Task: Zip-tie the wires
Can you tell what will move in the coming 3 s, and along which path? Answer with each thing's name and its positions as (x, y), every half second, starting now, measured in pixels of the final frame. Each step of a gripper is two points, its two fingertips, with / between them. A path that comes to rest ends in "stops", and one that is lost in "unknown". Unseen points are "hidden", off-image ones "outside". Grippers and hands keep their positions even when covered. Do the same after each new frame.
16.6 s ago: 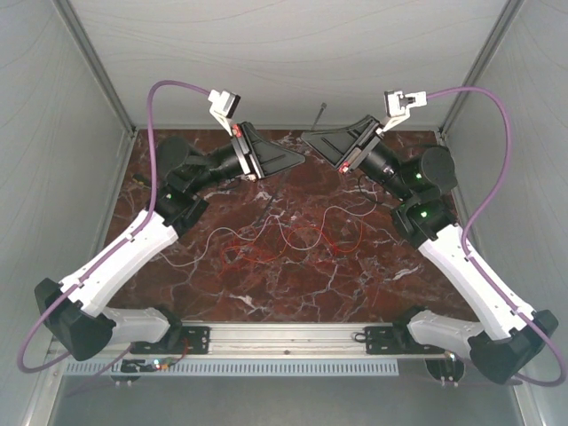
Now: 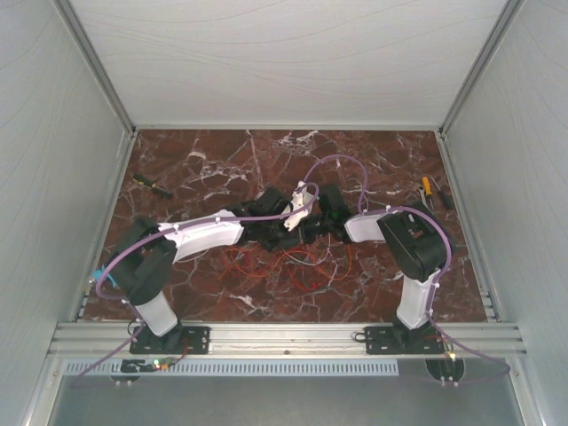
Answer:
black zip tie: (291, 256) (291, 256) (291, 256) (295, 263) (298, 270) (300, 275) (302, 279)
robot's left gripper: (276, 244)/(276, 244) (277, 243)/(277, 243) (277, 243)/(277, 243) (275, 237)/(280, 242) (269, 232)/(287, 252) (253, 260)/(267, 289) (274, 275)/(279, 303)

